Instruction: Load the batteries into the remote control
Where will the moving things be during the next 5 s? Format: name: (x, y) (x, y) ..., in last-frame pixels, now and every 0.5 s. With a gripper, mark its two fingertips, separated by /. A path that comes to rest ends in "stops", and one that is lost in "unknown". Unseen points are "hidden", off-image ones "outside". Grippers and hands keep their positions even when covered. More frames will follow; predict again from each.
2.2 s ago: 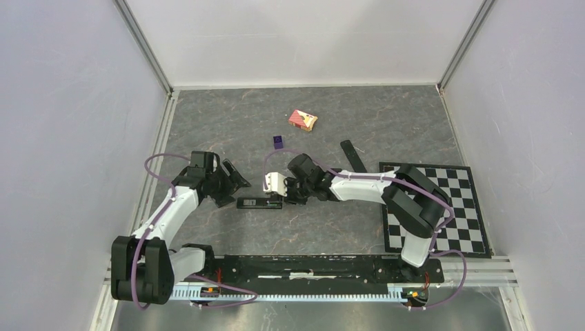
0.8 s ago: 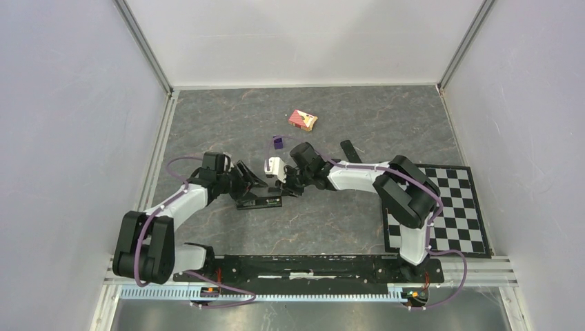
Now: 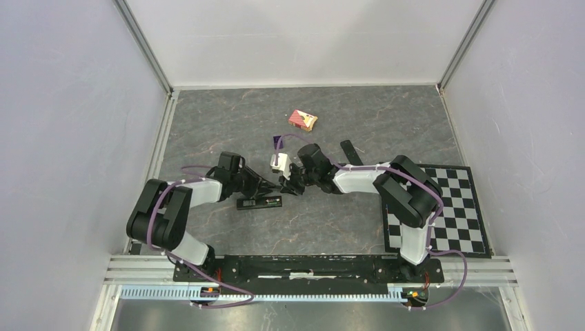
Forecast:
small black battery cover: (276, 188) (279, 187) (279, 173) (280, 168) (281, 169) (280, 169) (280, 170) (277, 176) (273, 189) hidden hidden
robot's left gripper: (272, 190)/(274, 185) (276, 182)/(276, 182) (277, 169)/(277, 169) (278, 163)/(278, 163) (277, 164)/(277, 164) (277, 165)/(277, 165) (274, 168)/(278, 167) (256, 170)/(270, 161) (234, 195)/(248, 178) (231, 199)/(245, 182) (231, 200)/(245, 184)
robot's right gripper: (281, 190)/(282, 186) (287, 200)/(294, 183) (296, 192)/(309, 186) (285, 192)/(291, 172) (282, 183)/(287, 168) (281, 184)/(286, 169) (282, 180)/(286, 170) (284, 184)/(286, 174) (281, 190)/(279, 181) (282, 203)/(279, 194) (282, 203)/(279, 194)

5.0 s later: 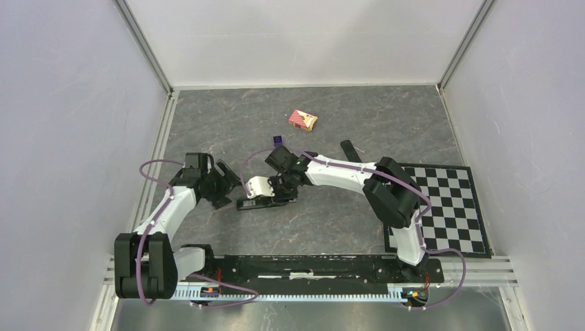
robot's left gripper: (231, 200)/(245, 184) (231, 202)/(245, 186) (232, 207)/(245, 191) (231, 207)/(245, 192) (228, 207)/(243, 190) (229, 206)/(242, 192) (229, 208)/(242, 194) (231, 207)/(242, 196) (237, 206)/(241, 200) (236, 206)/(242, 199) (216, 179)/(234, 162)
robot's right gripper: (282, 203)/(279, 194) (280, 203)/(278, 195) (280, 205)/(277, 193) (280, 209)/(275, 190) (277, 188)/(286, 171) (275, 189)/(288, 183) (275, 195)/(283, 192) (280, 197)/(284, 195) (278, 199)/(280, 199) (276, 199)/(281, 198) (267, 195)/(277, 173)

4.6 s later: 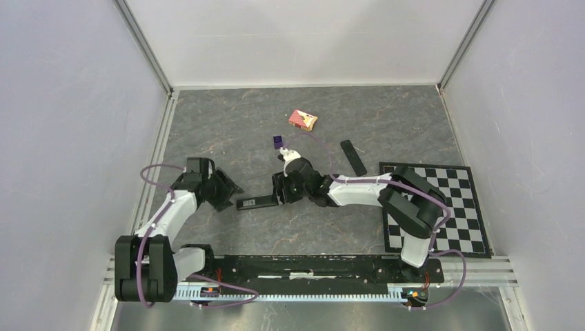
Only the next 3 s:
black remote control: (259, 202) (259, 202) (262, 193) (267, 178) (271, 170) stops
small black battery cover: (271, 200) hidden hidden hidden hidden (283, 174) (283, 174)
robot's left gripper: (232, 203)/(242, 191) (212, 179)/(231, 162) (206, 184)/(226, 167) (203, 184)/(223, 166) (203, 182)/(225, 167) (200, 173)/(223, 161) (203, 169)/(225, 159)
robot's right gripper: (273, 197)/(286, 192) (265, 202)/(270, 179) (265, 211)/(265, 191) (266, 182)/(270, 174) (268, 175)/(281, 158) (339, 149)/(366, 140) (413, 154)/(444, 161)

